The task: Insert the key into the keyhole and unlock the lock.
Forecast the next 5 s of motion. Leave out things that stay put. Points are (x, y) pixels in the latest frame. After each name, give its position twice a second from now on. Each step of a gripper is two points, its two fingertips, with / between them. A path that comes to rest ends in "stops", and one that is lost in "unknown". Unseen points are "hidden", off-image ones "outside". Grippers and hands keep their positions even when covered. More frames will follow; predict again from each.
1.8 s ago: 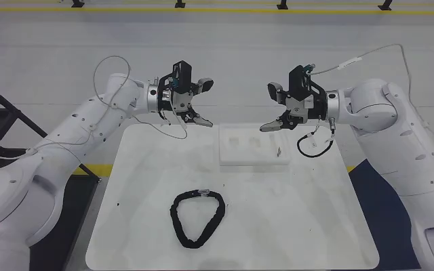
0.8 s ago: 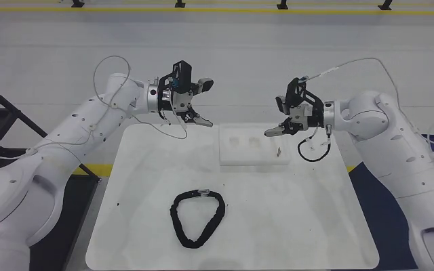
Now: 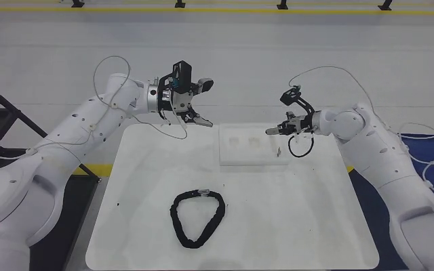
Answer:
small metal key: (279, 152) (279, 152) (279, 152) (279, 152) (279, 152) (279, 152) (279, 152) (279, 151) (279, 151) (277, 145) (271, 134)
robot's right gripper: (266, 133)/(285, 119) (264, 137)/(290, 134) (261, 146)/(288, 145) (258, 151)/(286, 150) (267, 153)/(282, 152) (270, 151)/(283, 151) (271, 151)/(281, 151) (274, 152)/(280, 152) (278, 152)/(279, 152) (282, 143)/(282, 143) (276, 131)/(277, 131)

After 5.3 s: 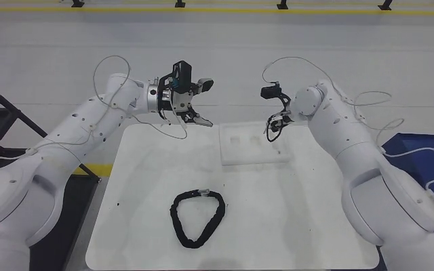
small metal key: (266, 129) (258, 122) (258, 125) (271, 115) (277, 110) stops
robot's left gripper: (212, 81)/(212, 126) (212, 81)/(212, 126) (212, 81)/(212, 126) (212, 81)/(212, 126) (212, 81)/(212, 126) (211, 112)/(210, 153) (207, 136)/(199, 173) (207, 157)/(196, 192) (206, 157)/(196, 192) (209, 168)/(203, 204) (204, 175)/(198, 210)
robot's right gripper: (268, 127)/(268, 126) (256, 116)/(256, 116) (259, 125)/(259, 125) (278, 113)/(278, 112) (283, 109)/(283, 108) stops

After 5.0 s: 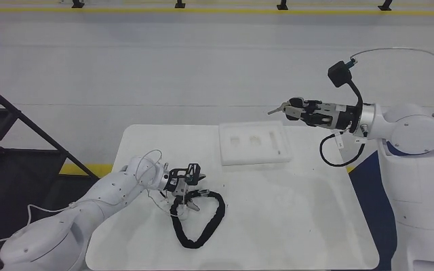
small metal key: (277, 110) (277, 110) (277, 110) (277, 110) (278, 114) (283, 121) (286, 124) (289, 129) (287, 138) (283, 142) (280, 143)
black chain lock: (197, 217) (197, 218) (197, 219) (201, 216) (215, 196) (233, 183) (240, 178) (245, 178) (256, 177) (260, 172) (261, 172)
robot's left gripper: (204, 175)/(198, 210) (203, 177)/(196, 212) (205, 191)/(203, 197) (211, 187)/(211, 188) (223, 168)/(223, 169) (241, 160)/(241, 161) (244, 159)/(244, 160) (245, 155)/(245, 156) (262, 159)/(262, 161) (264, 154)/(265, 156) (265, 151)/(265, 153)
robot's right gripper: (283, 109)/(283, 108) (283, 109)/(283, 108) (283, 109)/(283, 108) (283, 109)/(283, 108) (282, 114)/(282, 113) (289, 120)/(289, 120) (291, 123)/(291, 123) (292, 125)/(292, 125) (292, 137)/(293, 137) (286, 140)/(287, 140) (283, 141)/(284, 141)

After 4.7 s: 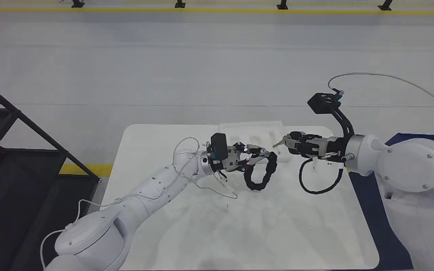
small metal key: (281, 142) (279, 144) (281, 148) (280, 148) (280, 148) (280, 148) (279, 148) (278, 148) (274, 150) (272, 151) (270, 153)
robot's right gripper: (284, 141)/(285, 141) (283, 142)/(283, 142) (286, 146)/(286, 146) (283, 148)/(284, 148) (283, 147)/(283, 147) (281, 148)/(281, 148) (281, 148)/(282, 148) (280, 148)/(281, 148) (279, 150)/(279, 150) (276, 152)/(277, 152) (264, 154)/(294, 148)

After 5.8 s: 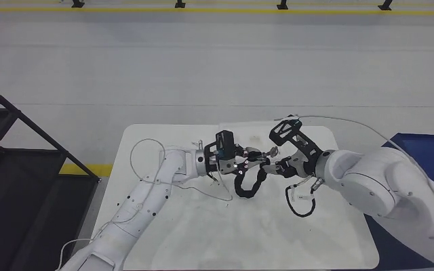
small metal key: (267, 154) (263, 157) (261, 158) (259, 159) (257, 161) (257, 162) (258, 163) (253, 178) (249, 195) (248, 205) (248, 205)
black chain lock: (251, 175) (245, 175) (242, 175) (241, 175) (241, 177) (242, 181) (244, 186) (240, 190) (237, 196) stops
robot's left gripper: (262, 155)/(262, 157) (255, 155)/(255, 156) (256, 159)/(256, 161) (253, 160)/(253, 162) (252, 163)/(252, 164) (252, 163)/(252, 164) (249, 163)/(249, 164) (242, 179)/(242, 181) (240, 182)/(240, 203) (234, 139)/(238, 176) (216, 90)/(224, 127)
robot's right gripper: (262, 170)/(297, 139) (269, 183)/(284, 140) (266, 182)/(272, 134) (264, 164)/(266, 154) (263, 161)/(263, 160) (261, 162)/(261, 161) (257, 176)/(269, 148) (265, 177)/(282, 138) (266, 178)/(282, 140) (266, 168)/(274, 128) (270, 130)/(276, 91)

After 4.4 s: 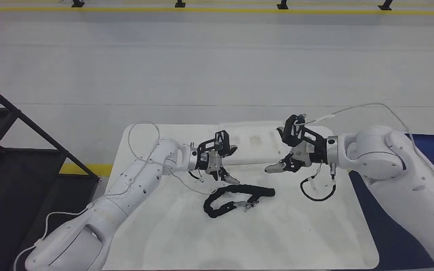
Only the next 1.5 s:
robot's left gripper: (235, 148)/(239, 184) (220, 97)/(228, 135) (203, 76)/(213, 112) (203, 78)/(212, 114)
robot's right gripper: (266, 172)/(276, 133) (272, 137)/(277, 97) (267, 122)/(273, 82) (268, 122)/(273, 82)

